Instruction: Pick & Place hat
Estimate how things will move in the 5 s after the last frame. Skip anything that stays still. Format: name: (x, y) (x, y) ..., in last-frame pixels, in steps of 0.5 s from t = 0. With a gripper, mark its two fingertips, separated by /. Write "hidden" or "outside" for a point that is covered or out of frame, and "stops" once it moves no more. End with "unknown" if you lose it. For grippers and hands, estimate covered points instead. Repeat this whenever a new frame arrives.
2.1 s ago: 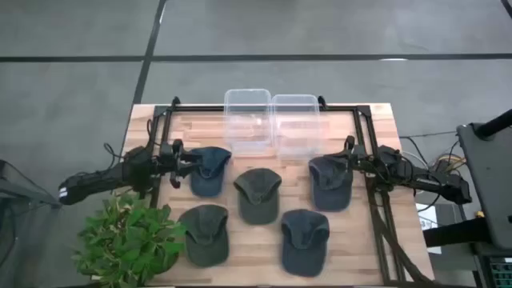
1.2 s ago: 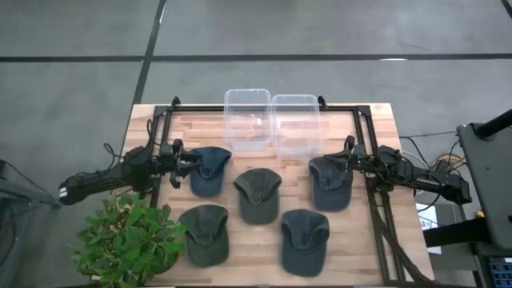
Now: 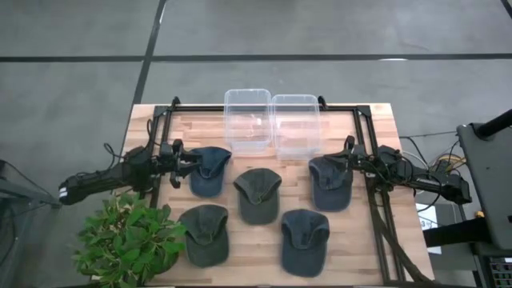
dark blue-gray cap: (330, 183) (330, 183) (330, 183) (330, 183) (330, 183) (330, 183) (330, 183) (330, 183) (330, 183) (319, 185) (320, 186)
robot's right gripper: (323, 157)/(323, 157) (334, 152)/(334, 152) (356, 162)/(356, 162) (357, 171)/(357, 171) (357, 184)/(358, 184) (351, 181)/(357, 180) (347, 180)/(355, 179) (348, 182)/(355, 181) (348, 184)/(356, 183) (331, 186)/(338, 184) (335, 185)/(337, 184)

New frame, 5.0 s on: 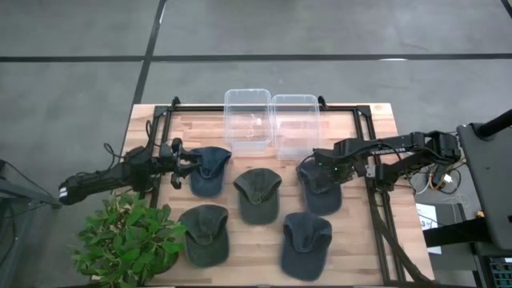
dark blue-gray cap: (320, 186) (332, 181) (339, 171) (346, 166) (333, 159) (289, 118) (291, 106) (293, 117) (294, 119) (295, 121) (295, 128)
robot's right gripper: (335, 185)/(337, 184) (347, 174)/(347, 174) (353, 163)/(353, 163) (359, 150)/(358, 150) (333, 143)/(333, 143) (309, 115)/(310, 115) (310, 108)/(310, 107) (309, 115)/(310, 115) (307, 116)/(311, 116) (309, 116)/(313, 116) (307, 123)/(310, 123)

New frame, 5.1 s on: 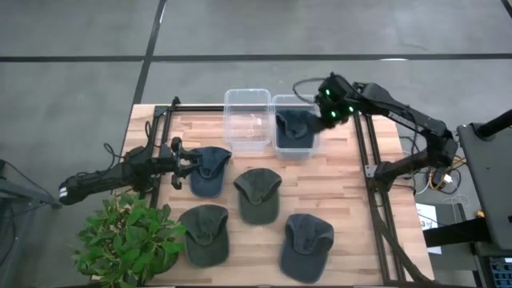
dark blue-gray cap: (306, 247) (306, 247) (306, 247) (306, 247) (306, 247) (306, 247) (306, 247) (305, 250) (303, 245) (307, 206) (317, 173)
robot's right gripper: (308, 131)/(311, 130) (329, 189)/(331, 188) (339, 219)/(340, 218) (339, 235)/(342, 233) (328, 255)/(338, 252) (327, 260)/(340, 257) (319, 255)/(331, 253) (314, 252)/(319, 251) (315, 254)/(315, 254) (314, 204)/(314, 204) (323, 172)/(323, 172)

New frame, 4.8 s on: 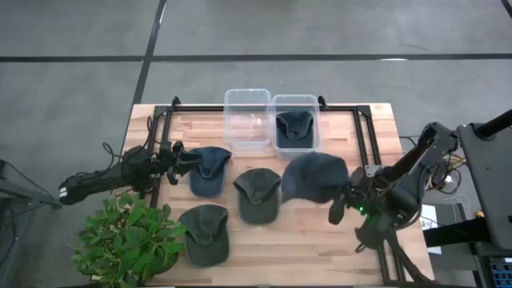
dark blue-gray cap: (314, 177) (320, 167) (321, 148) (320, 143) (306, 152) (300, 129) (293, 114) (294, 114) (295, 114) (294, 117) (296, 119)
robot's right gripper: (320, 181)/(320, 181) (326, 165)/(326, 165) (327, 151)/(327, 151) (331, 144)/(331, 144) (317, 151)/(317, 151) (311, 125)/(311, 125) (301, 111)/(301, 111) (304, 110)/(304, 110) (306, 110)/(306, 110) (303, 112)/(305, 112) (306, 115)/(310, 115)

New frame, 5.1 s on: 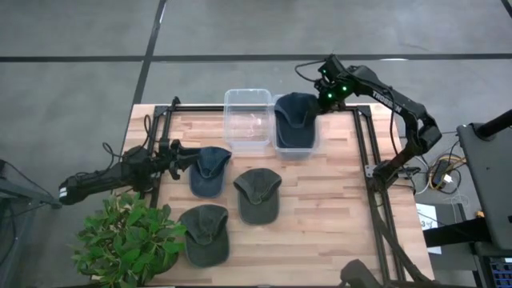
robot's left gripper: (201, 151)/(201, 156) (201, 151)/(201, 156) (201, 151)/(201, 156) (201, 151)/(201, 155) (201, 151)/(201, 155) (201, 151)/(201, 155) (201, 151)/(201, 155) (198, 142)/(200, 147) (195, 142)/(200, 147) (186, 157)/(193, 160) (184, 164)/(192, 166)
robot's right gripper: (306, 115)/(311, 115) (313, 114)/(318, 114) (311, 111)/(313, 110) (308, 115)/(309, 115) (308, 115)/(310, 114) (305, 103)/(307, 102) (333, 108)/(334, 107) (343, 123)/(343, 122) (343, 132)/(343, 131) (336, 134)/(336, 133) (334, 136)/(334, 135)

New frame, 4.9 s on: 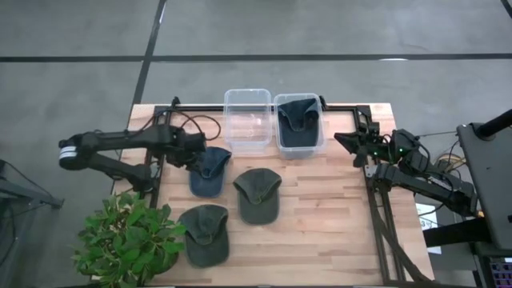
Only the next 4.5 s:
navy blue cap: (209, 171) (209, 171) (209, 171) (207, 171) (204, 173) (192, 153) (198, 97) (223, 103) (234, 105) (241, 101)
robot's left gripper: (184, 163)/(192, 166) (185, 169)/(193, 171) (189, 173)/(197, 175) (190, 176)/(197, 177) (193, 177)/(193, 177) (172, 158)/(173, 158) (179, 105)/(179, 105) (221, 112)/(221, 112) (215, 131)/(214, 131) (228, 118)/(228, 118)

